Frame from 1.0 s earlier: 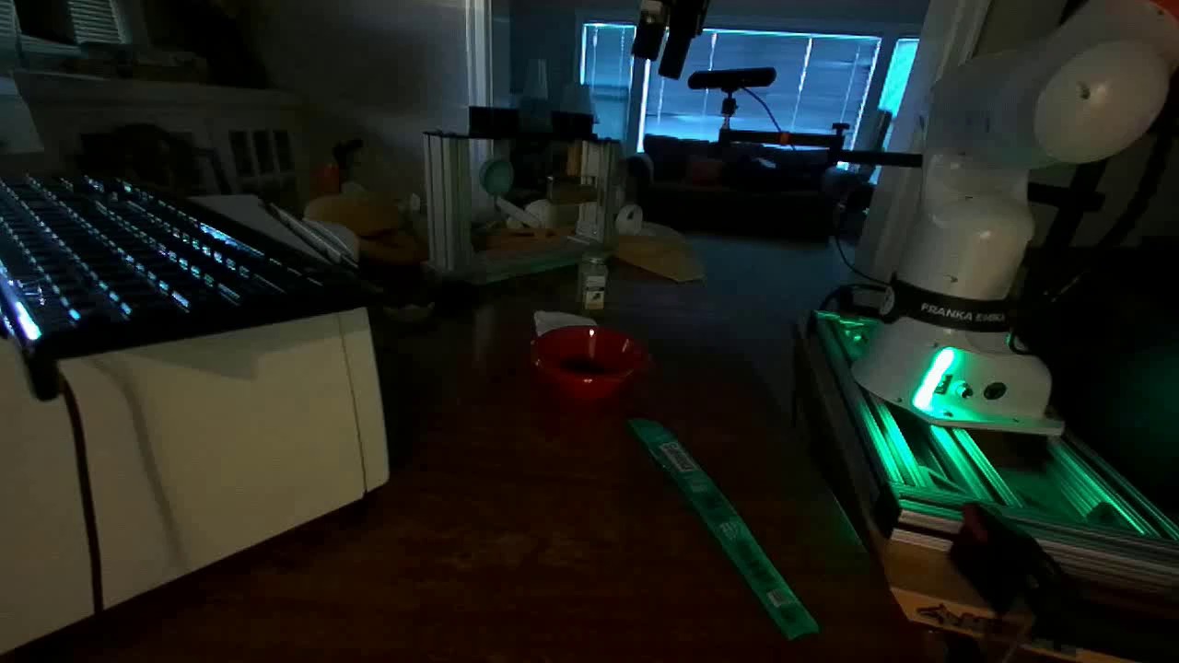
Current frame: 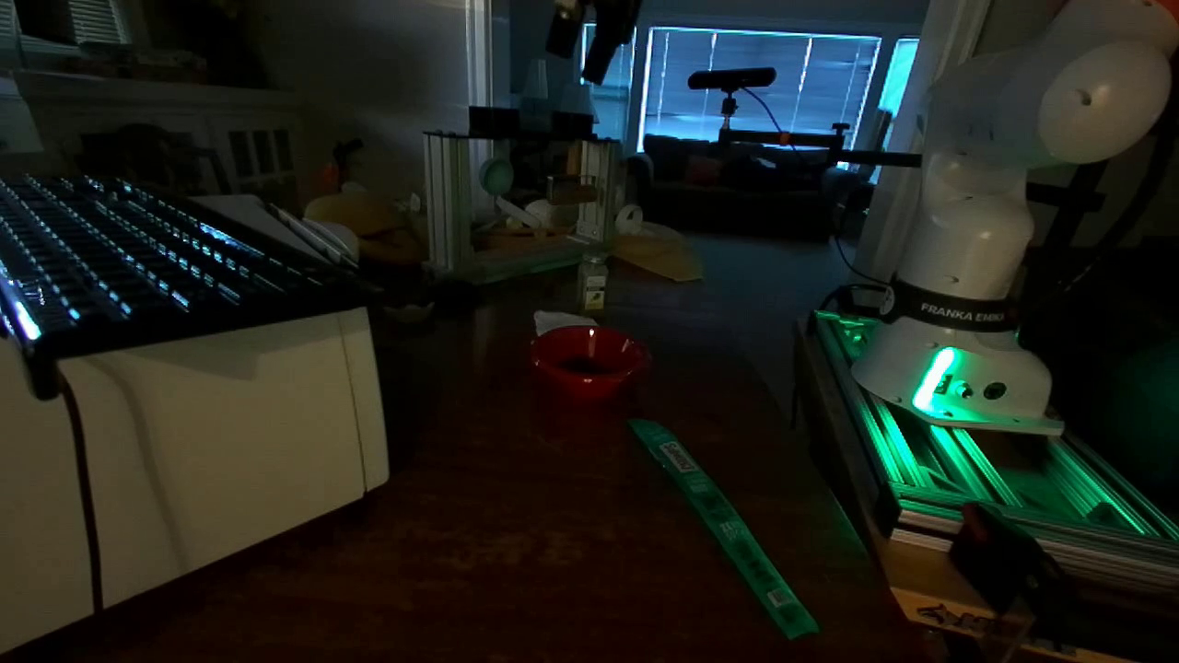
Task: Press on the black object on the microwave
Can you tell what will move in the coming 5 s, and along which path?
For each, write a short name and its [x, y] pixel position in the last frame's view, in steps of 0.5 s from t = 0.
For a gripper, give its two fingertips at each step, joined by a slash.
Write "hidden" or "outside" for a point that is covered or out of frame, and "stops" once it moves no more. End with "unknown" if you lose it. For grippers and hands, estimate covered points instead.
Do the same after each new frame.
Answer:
robot gripper: [558, 55]/[591, 81] [432, 73]/[477, 95] [301, 59]/[362, 80] [188, 52]/[227, 77] [169, 62]/[180, 72] [154, 70]/[160, 76] [146, 102]/[151, 107] [137, 133]/[143, 139] [126, 154]/[131, 160] [113, 171]/[118, 176] [101, 184]/[106, 189]

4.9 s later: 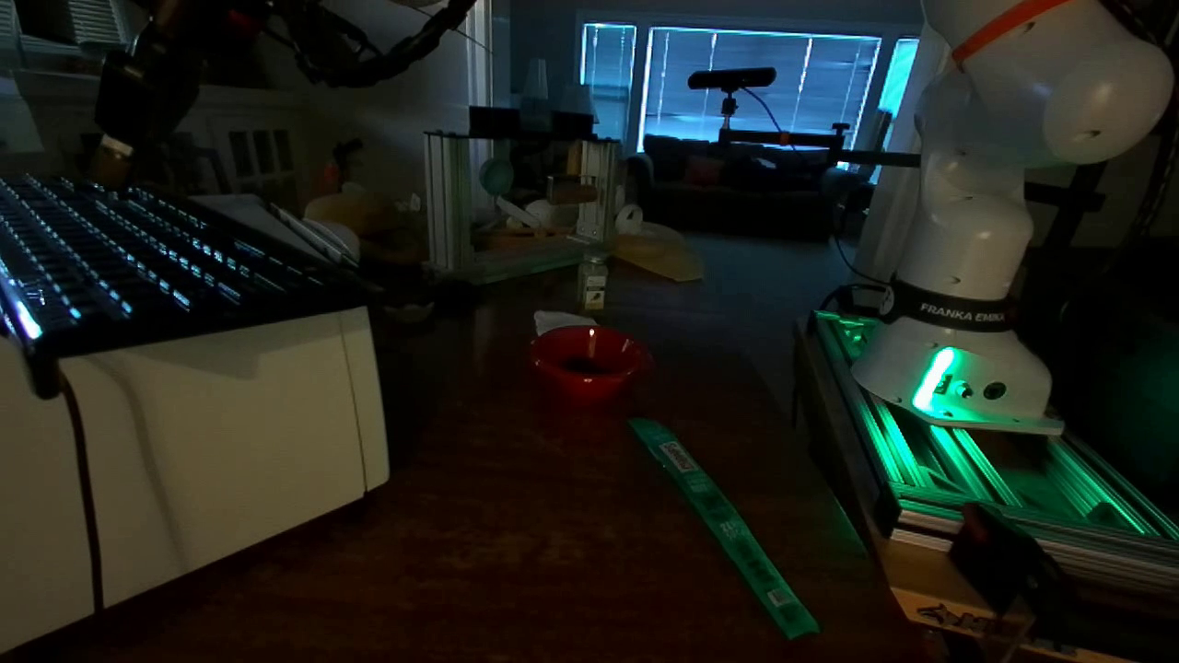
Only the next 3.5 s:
robot gripper: [103, 182]/[109, 188] [94, 188]/[99, 194] [89, 196]/[94, 202] [88, 197]/[94, 203] [57, 162]/[63, 168] [0, 70]/[4, 76] outside outside

